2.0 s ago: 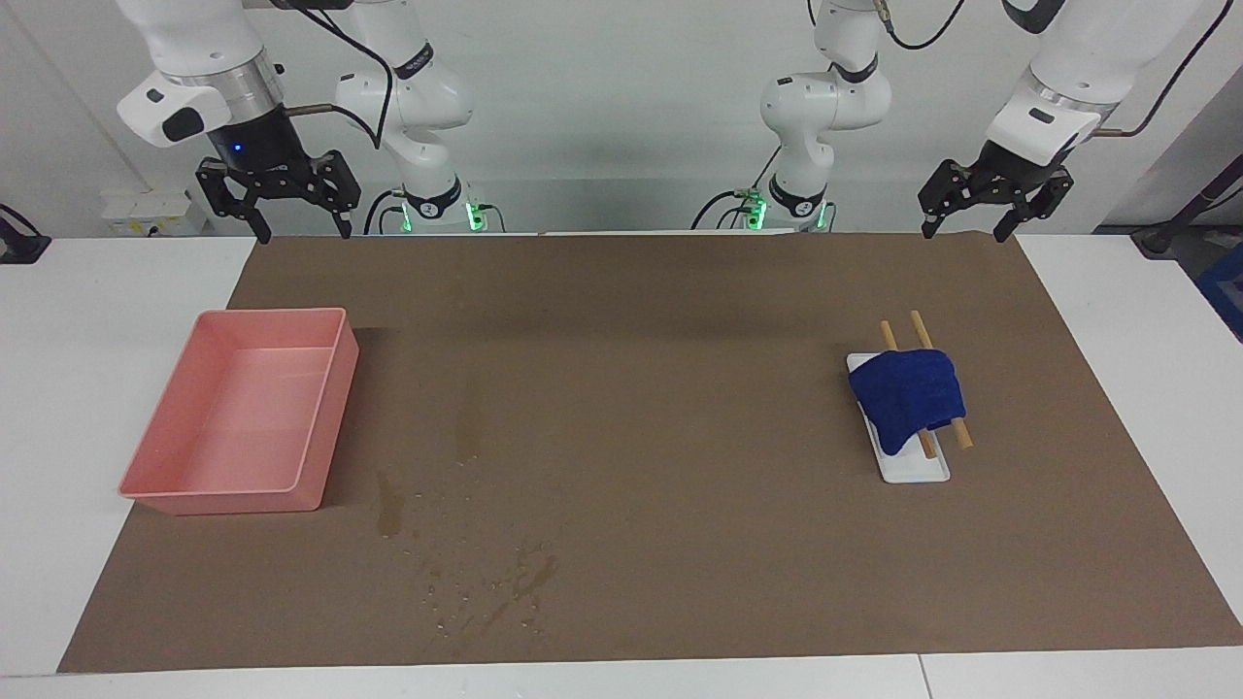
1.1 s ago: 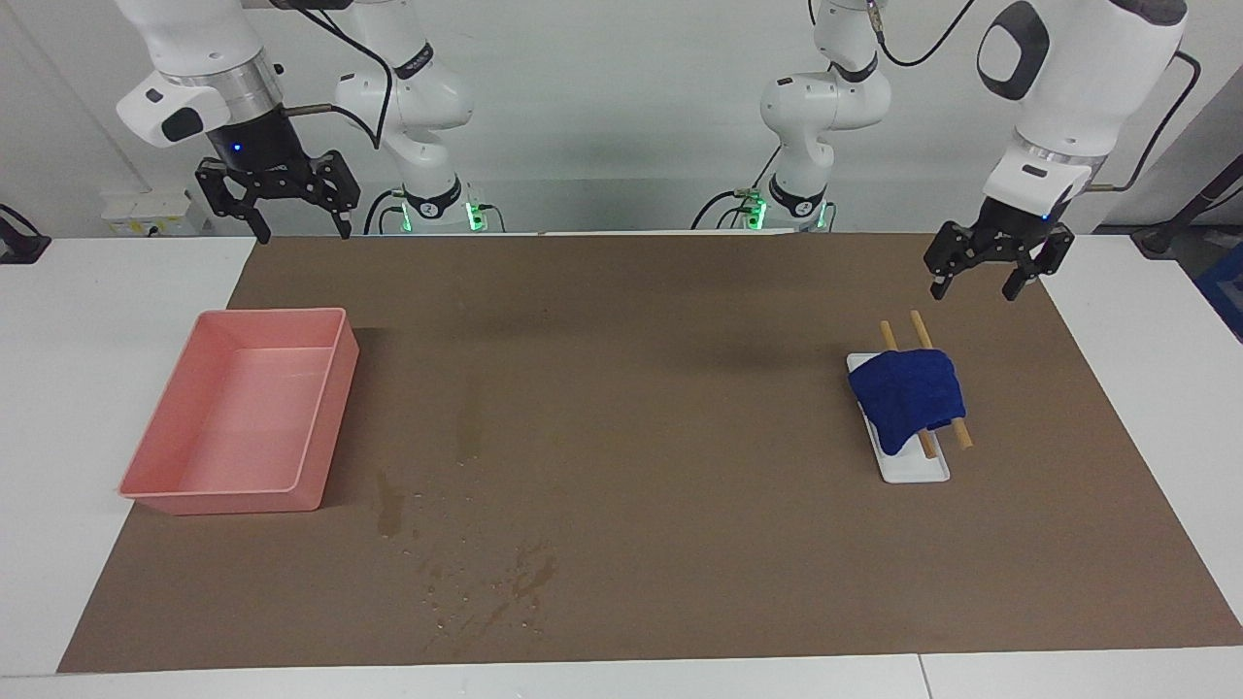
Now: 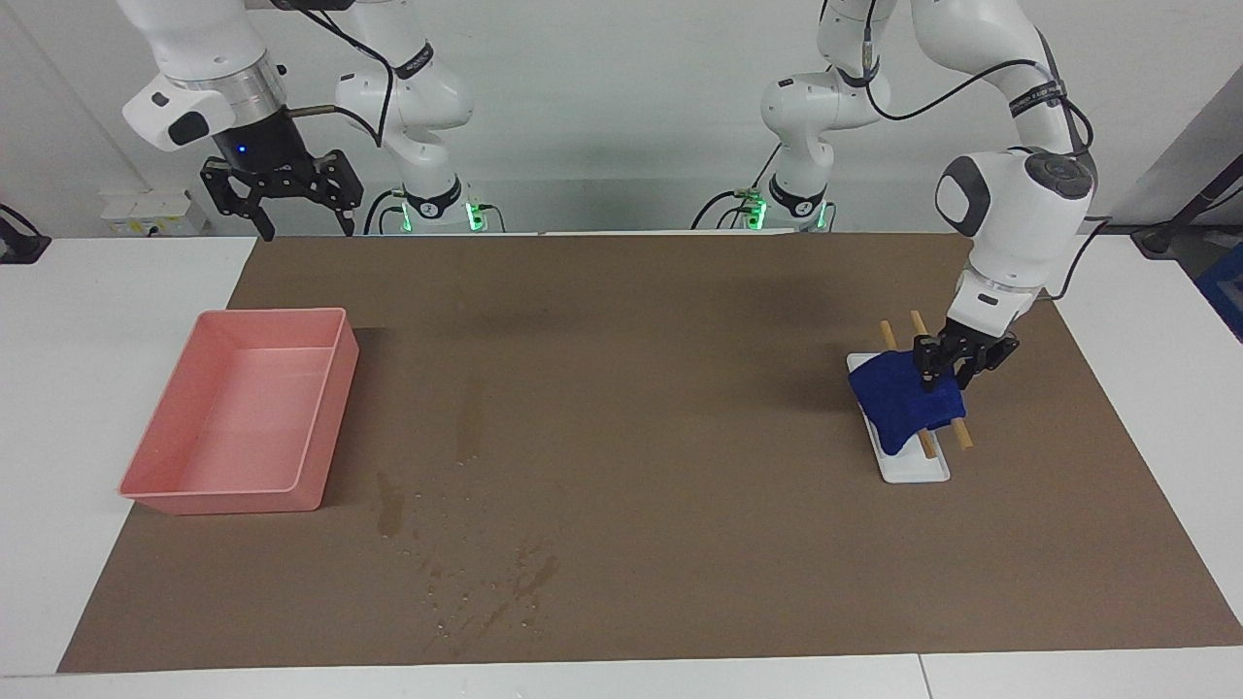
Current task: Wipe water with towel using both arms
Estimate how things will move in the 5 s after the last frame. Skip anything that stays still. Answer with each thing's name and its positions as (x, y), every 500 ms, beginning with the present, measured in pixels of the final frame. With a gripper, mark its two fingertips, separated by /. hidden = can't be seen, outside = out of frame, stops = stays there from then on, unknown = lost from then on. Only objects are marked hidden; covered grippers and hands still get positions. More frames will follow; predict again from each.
blue towel: (907, 396) (907, 396) (908, 381) (772, 352) (671, 332) (603, 316) (560, 303) (553, 301) (552, 303) (514, 315) (472, 363)
robot's left gripper: (937, 389)/(957, 387) (950, 387)/(954, 387) (943, 371)/(947, 370) (808, 344)/(809, 341) (690, 319)/(688, 316) (613, 295)/(611, 291) (574, 274)/(573, 270) (573, 276)/(571, 272) (597, 296)/(585, 272) (712, 344)/(702, 312) (788, 339)/(830, 323)
robot's right gripper: (274, 235)/(348, 231) (284, 236)/(357, 232) (327, 239)/(393, 237) (404, 239)/(449, 246) (486, 246)/(506, 269) (538, 258)/(557, 285) (540, 268)/(556, 294) (560, 286)/(569, 299) (563, 292)/(567, 296) (519, 296)/(526, 299) (477, 341)/(485, 342)

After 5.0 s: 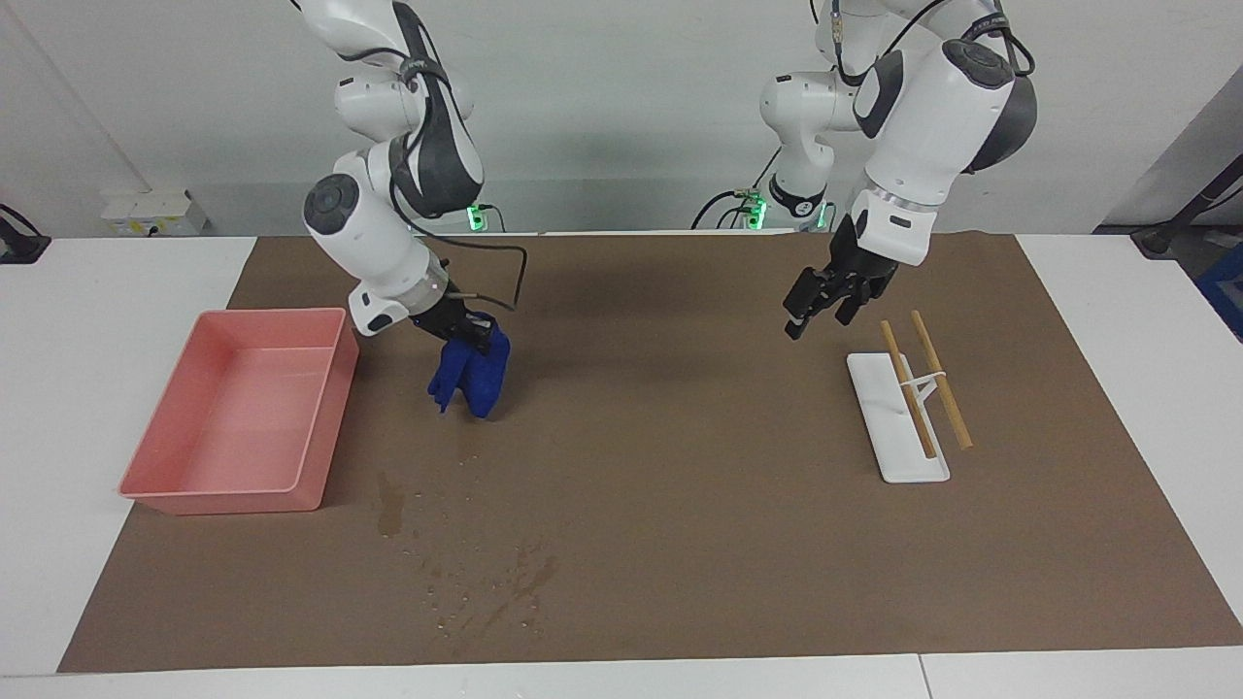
blue towel: (470, 369) (477, 401) (460, 429) (462, 457) (462, 463) (462, 467) (449, 455) (378, 379) (295, 347) (256, 363) (259, 381)
robot's left gripper: (794, 336)/(838, 322) (874, 290)/(937, 294) (888, 273)/(954, 279) (901, 238)/(969, 244) stops
robot's right gripper: (477, 348)/(486, 349) (487, 381)/(495, 382) (469, 412)/(477, 412) (471, 443)/(480, 443) (471, 445)/(480, 445) (472, 452)/(481, 452) (439, 424)/(448, 424) (375, 334)/(386, 334) (267, 317)/(279, 316) (242, 341)/(254, 339) (246, 362)/(257, 359)

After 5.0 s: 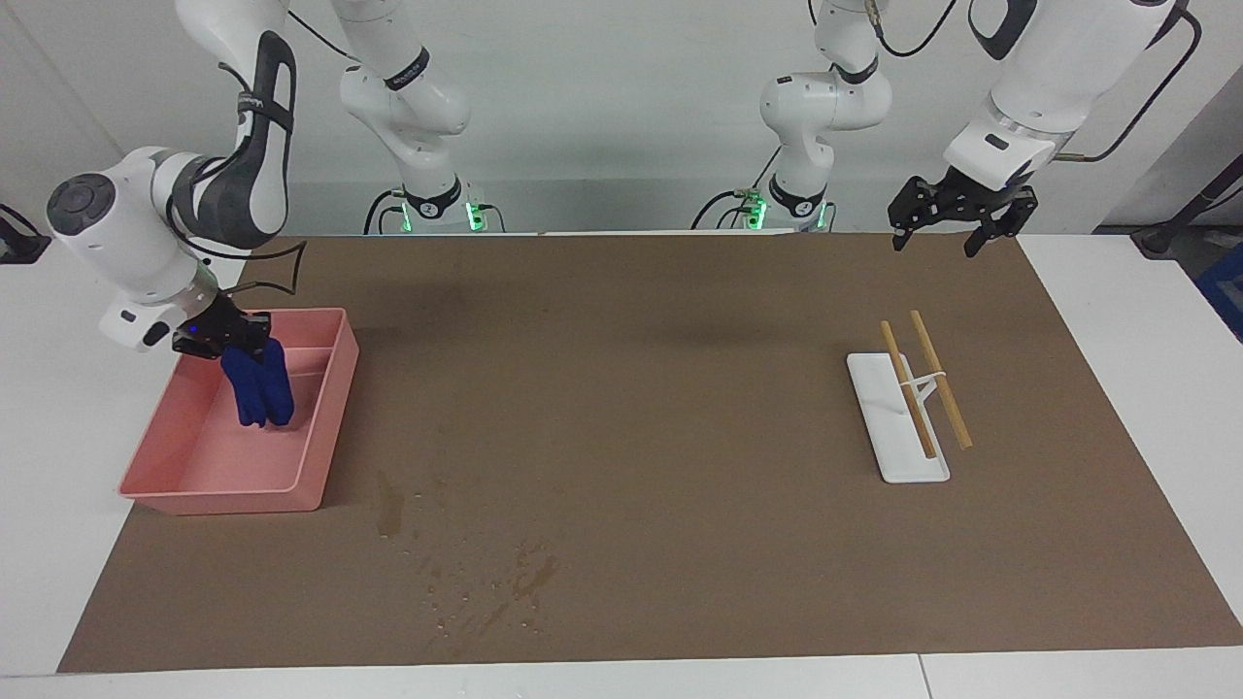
robot's right gripper: (247, 361)/(257, 359) (231, 364)/(263, 356) (209, 350)/(271, 335) (255, 287)/(326, 273) (281, 248)/(355, 235) (316, 242)/(391, 231) (311, 253)/(385, 243) (309, 256)/(383, 246) (287, 256)/(361, 248) stops

